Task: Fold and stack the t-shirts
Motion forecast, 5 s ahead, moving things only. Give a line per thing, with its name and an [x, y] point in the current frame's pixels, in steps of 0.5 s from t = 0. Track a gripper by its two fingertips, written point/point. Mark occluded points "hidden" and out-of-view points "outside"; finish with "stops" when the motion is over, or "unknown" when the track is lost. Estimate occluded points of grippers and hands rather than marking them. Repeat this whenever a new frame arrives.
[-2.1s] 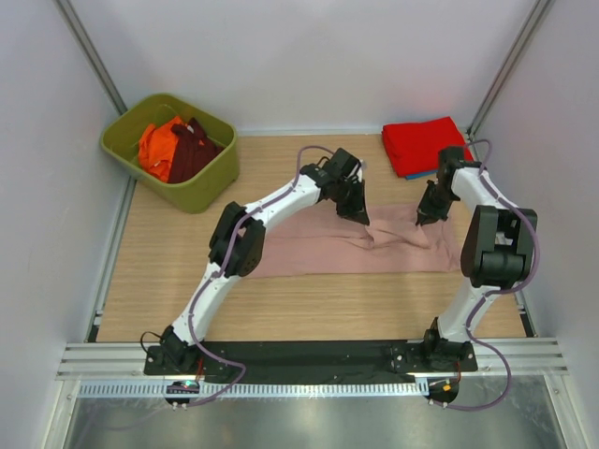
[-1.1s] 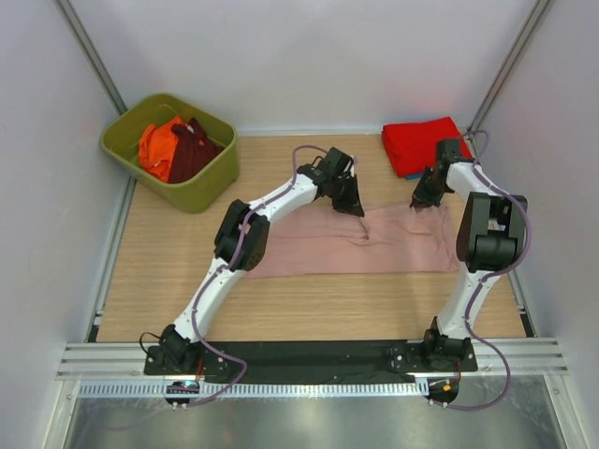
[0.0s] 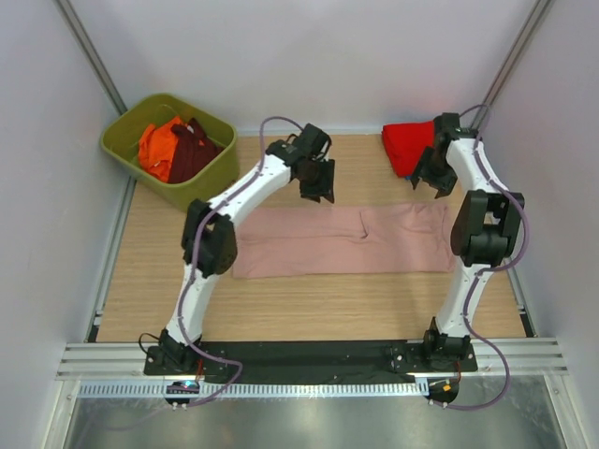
pink t-shirt: [347, 240] [347, 240] [347, 242] [347, 251] [345, 262] [343, 262] [336, 261] [313, 250] [308, 231] stops
robot's left gripper: [322, 201]/[333, 201] [240, 220]/[253, 219] [208, 229]/[224, 227] [215, 231]/[231, 230] [232, 237]/[247, 237] [229, 237]/[244, 239] [219, 241]/[235, 242] [213, 242]/[230, 241] [229, 259]/[249, 255] [257, 265]/[268, 263] [257, 289]/[261, 288]
robot's right gripper: [414, 188]/[434, 196] [318, 219]/[337, 219] [275, 259]/[293, 256] [299, 294]/[318, 288] [351, 219]/[379, 230] [403, 217]/[426, 233] [378, 213]/[403, 221] [315, 192]/[341, 194] [306, 172]/[330, 171] [313, 169]/[342, 170] [307, 280]/[320, 277]

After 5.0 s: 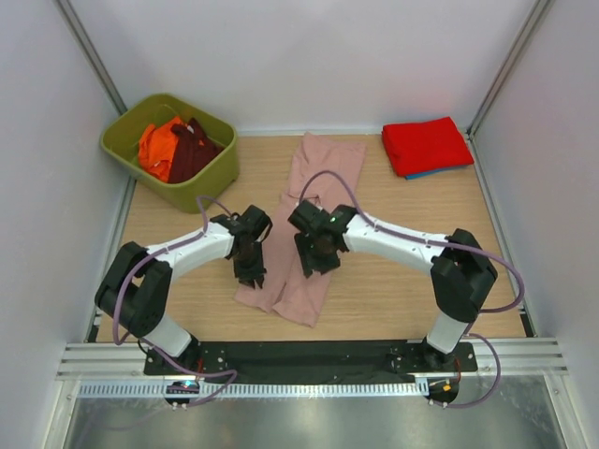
robot's left gripper: [257, 286]/[261, 285] [267, 303]/[269, 302] [273, 306]/[282, 304] [271, 298]/[275, 297] [273, 303]/[276, 302] [277, 308]/[279, 307] [274, 295]/[277, 295] [276, 297]/[279, 297] [243, 296]/[260, 293] [239, 303]/[254, 299] [251, 303]/[261, 300]
robot's right gripper: [308, 274]/[321, 271] [323, 302]/[329, 301] [322, 297]/[342, 294] [310, 314]/[310, 314] [315, 309]/[315, 309] [306, 311]/[306, 311] [301, 313]/[301, 313] [299, 318]/[299, 318] [324, 311]/[338, 312] [333, 320]/[347, 324] [327, 322]/[339, 326]

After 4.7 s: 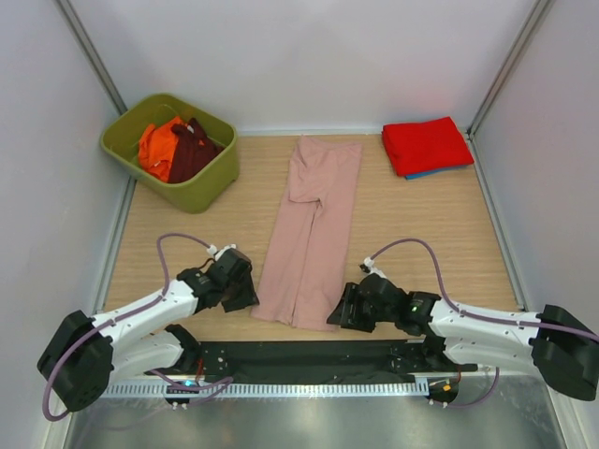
pink t-shirt: [314, 233] [314, 233] [314, 233] [312, 235] [313, 235] [316, 218] [316, 207] [316, 203] stops
robot's left gripper: [245, 305]/[257, 301] [254, 303]/[262, 300] [253, 305]/[260, 302] [257, 306]/[257, 306] [260, 303]/[260, 303] [272, 277]/[272, 277] [279, 223]/[279, 223] [287, 202]/[287, 202] [287, 198]/[287, 198] stops
robot's right gripper: [329, 321]/[342, 325] [326, 322]/[338, 326] [327, 325]/[338, 329] [330, 325]/[330, 325] [340, 323]/[340, 323] [340, 282]/[340, 282] [340, 241]/[340, 241] [340, 221]/[340, 221] [342, 214]/[342, 214] stops

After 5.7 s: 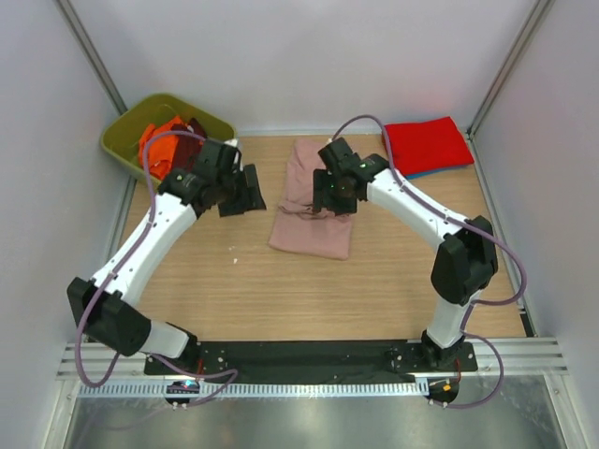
pink t-shirt: [316, 199] [316, 199] [316, 199] [318, 197] [318, 196] [318, 196] [318, 196] [319, 196] [318, 221] [324, 234] [325, 235]
robot's left gripper: [245, 212]/[264, 208] [234, 254]/[252, 252] [234, 255]/[251, 252] [239, 251]/[258, 249] [261, 248]/[281, 245] [272, 240]/[284, 238] [269, 241]/[280, 239] [277, 242]/[277, 242] [284, 278]/[284, 278] [268, 269]/[283, 269] [290, 234]/[296, 233]
robot's right gripper: [317, 212]/[337, 213] [319, 231]/[335, 231] [312, 216]/[328, 217] [319, 182]/[338, 185] [337, 224]/[362, 227] [343, 252]/[356, 255] [342, 254]/[351, 256] [344, 256]/[344, 256] [360, 277]/[360, 277] [361, 260]/[374, 261] [354, 235]/[356, 235]

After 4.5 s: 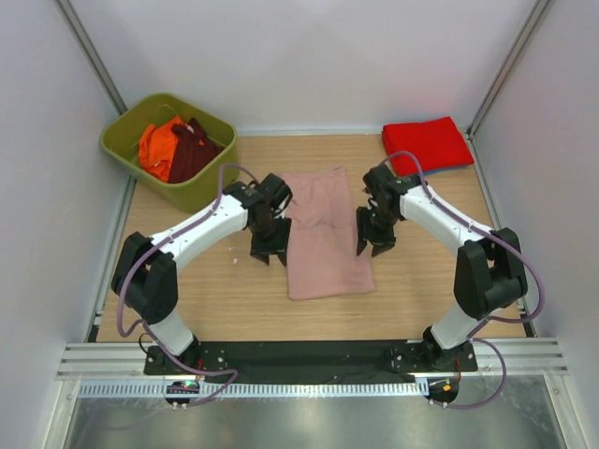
robot's left gripper: [271, 264]/[285, 264] [290, 234]/[296, 233] [289, 233]/[295, 232] [282, 236]/[288, 236] [302, 212]/[305, 211] [303, 235]/[306, 234] [275, 227]/[291, 225] [268, 294]/[284, 291] [278, 292]/[294, 287] [281, 291]/[295, 286] [287, 288]/[299, 283]
robot's right gripper: [358, 254]/[372, 255] [354, 235]/[356, 235] [355, 230]/[356, 230] [355, 226]/[356, 227] [332, 214]/[336, 216] [330, 230]/[330, 230] [338, 217]/[359, 222] [364, 269]/[384, 275] [367, 284]/[381, 289] [367, 282]/[381, 288] [363, 280]/[376, 286]

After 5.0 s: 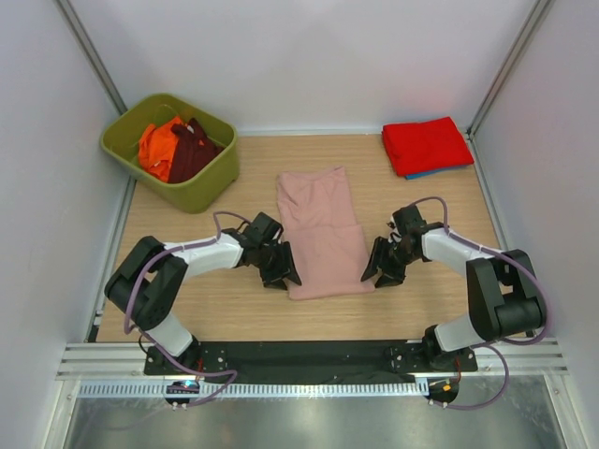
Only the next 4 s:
pink t-shirt: [325, 235] [325, 235] [324, 237] [322, 239] [318, 230] [314, 214] [313, 210] stops
robot's left gripper: [288, 287]/[300, 283] [292, 286]/[302, 281] [298, 283]/[298, 283] [289, 294]/[289, 294] [289, 256]/[289, 256] [283, 224]/[283, 224] [282, 206]/[282, 206] [284, 201]/[284, 201] [277, 197]/[287, 193]
robot's right gripper: [363, 279]/[376, 285] [358, 276]/[370, 282] [359, 279]/[359, 279] [356, 286]/[356, 286] [347, 250]/[347, 250] [339, 214]/[339, 214] [337, 197]/[337, 197] [336, 194]/[336, 194] [336, 180]/[347, 187]

